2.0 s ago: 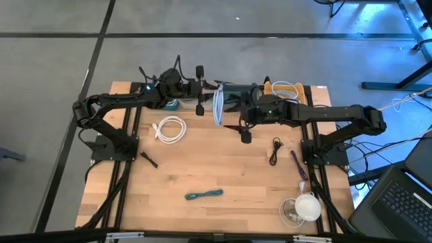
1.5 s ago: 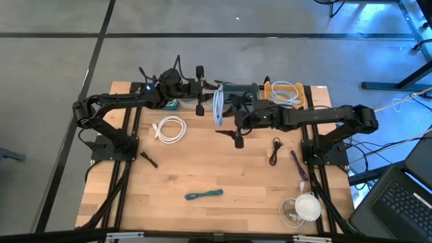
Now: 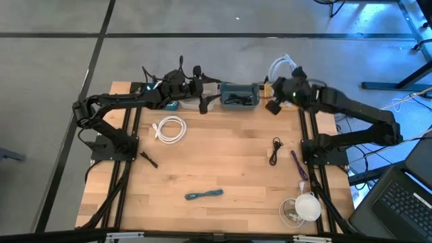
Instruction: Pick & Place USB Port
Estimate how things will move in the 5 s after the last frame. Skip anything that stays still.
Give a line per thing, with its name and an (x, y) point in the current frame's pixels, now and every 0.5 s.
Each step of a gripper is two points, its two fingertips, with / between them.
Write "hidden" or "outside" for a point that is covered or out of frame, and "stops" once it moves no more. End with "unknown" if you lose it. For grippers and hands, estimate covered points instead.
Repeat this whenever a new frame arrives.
light blue coiled cable: (283, 72) (292, 81) (294, 90) (289, 94) (290, 100) (286, 92) (285, 92) (284, 95) stops
robot's right gripper: (272, 85)/(273, 84) (285, 90)/(285, 89) (286, 96)/(286, 95) (278, 101)/(279, 100) (282, 114)/(282, 113) (277, 104)/(280, 100) (275, 99)/(278, 95) (276, 104)/(280, 100) (277, 102)/(281, 97) (276, 100)/(280, 96) (270, 87)/(274, 82)

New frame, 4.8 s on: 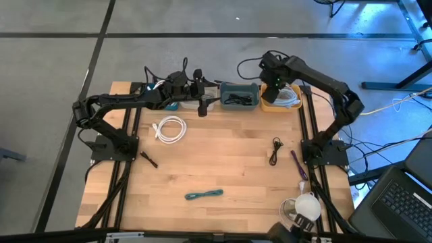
robot's left gripper: (219, 86)/(221, 98) (217, 90)/(218, 101) (206, 108)/(205, 120) (186, 130)/(184, 138) (178, 137)/(176, 145) stops
robot's right gripper: (273, 92)/(276, 86) (266, 92)/(270, 85) (261, 108)/(263, 101) (266, 124)/(269, 117) (268, 142)/(271, 135) (274, 149)/(280, 145) (273, 151)/(279, 148) (291, 165)/(297, 161) (290, 166)/(296, 163) (287, 162)/(293, 159) (296, 158)/(299, 155)

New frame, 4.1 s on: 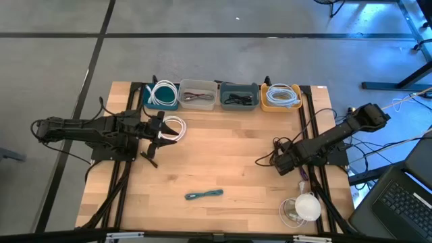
purple bundled cable: (300, 166) (300, 166) (300, 166) (300, 166) (298, 161) (296, 156) (245, 141) (219, 133) (215, 131) stops
robot's left gripper: (179, 135)/(178, 142) (179, 135)/(178, 142) (179, 136)/(178, 142) (179, 136)/(178, 142) (179, 136)/(177, 142) (179, 136)/(177, 142) (184, 133)/(183, 140) (195, 126)/(195, 134) (212, 124)/(210, 134) (221, 127)/(220, 134) (220, 131)/(220, 132)
robot's right gripper: (291, 166)/(296, 163) (295, 158)/(300, 155) (295, 158)/(299, 155) (293, 159)/(297, 156) (295, 162)/(297, 160) (296, 155)/(296, 155) (245, 140)/(245, 140) (216, 132)/(216, 132) (213, 130)/(213, 130) (213, 130)/(213, 130) (218, 126)/(218, 123)

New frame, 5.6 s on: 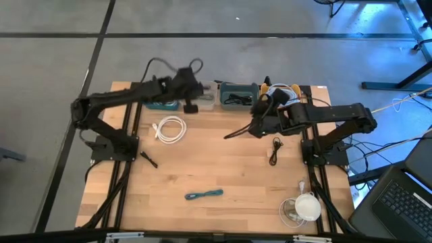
white coiled cable: (170, 130) (170, 130) (170, 130) (170, 130) (170, 130) (170, 130) (170, 130) (170, 130) (170, 133) (167, 119) (163, 94)
robot's left gripper: (199, 89)/(199, 90) (197, 87)/(197, 88) (196, 96)/(196, 97) (195, 88)/(195, 97) (193, 100)/(194, 109) (177, 128)/(179, 137) (175, 131)/(179, 139) (172, 132)/(176, 140) (177, 139)/(177, 140) (173, 128)/(173, 128) (166, 93)/(166, 93)

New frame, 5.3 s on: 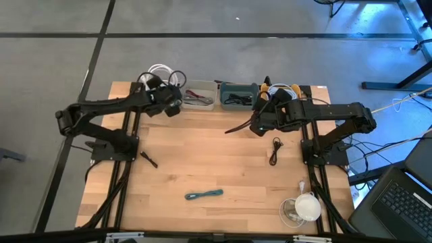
white coiled cable: (160, 78) (161, 82) (162, 86) (163, 89) stops
black bundled cable: (275, 151) (275, 151) (275, 151) (275, 151) (275, 151) (275, 151) (275, 151) (275, 151) (275, 151) (276, 151) (267, 138)
robot's left gripper: (168, 91)/(169, 91) (166, 92)/(166, 93) (167, 93)/(167, 93) (168, 94)/(171, 99) (172, 95)/(177, 103) (184, 143)/(183, 150) (195, 174)/(193, 182) (202, 174)/(199, 182) (205, 164)/(202, 173) stops
robot's right gripper: (258, 111)/(266, 102) (258, 111)/(265, 102) (258, 111)/(265, 102) (257, 111)/(264, 102) (257, 111)/(264, 102) (256, 111)/(263, 102) (256, 111)/(263, 102) (278, 144)/(287, 138) (269, 155)/(277, 150) (273, 153)/(281, 149) (266, 147)/(266, 146)

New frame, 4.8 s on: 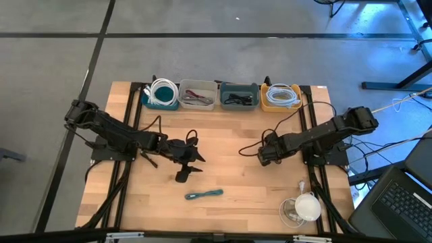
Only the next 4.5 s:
black bundled cable: (277, 151) (253, 119) (243, 80) (239, 86) (234, 93) (235, 96) stops
teal bundled cable: (204, 194) (204, 194) (204, 194) (204, 194) (204, 194) (204, 194) (204, 194) (204, 194) (201, 185) (196, 171)
robot's left gripper: (205, 162)/(203, 171) (206, 160)/(204, 169) (206, 158)/(205, 167) (207, 158)/(205, 167) (207, 158)/(205, 167) (204, 164)/(202, 173) (201, 183)/(198, 191) (202, 191)/(201, 199) (201, 194)/(201, 195) (196, 159)/(196, 159)
robot's right gripper: (273, 152)/(275, 150) (252, 120)/(253, 119) (246, 84)/(246, 83) (242, 96)/(242, 95) (240, 99)/(243, 94) (243, 91)/(248, 83) (250, 87)/(256, 78) (250, 87)/(255, 77) (247, 84)/(252, 74) (247, 83)/(252, 73)

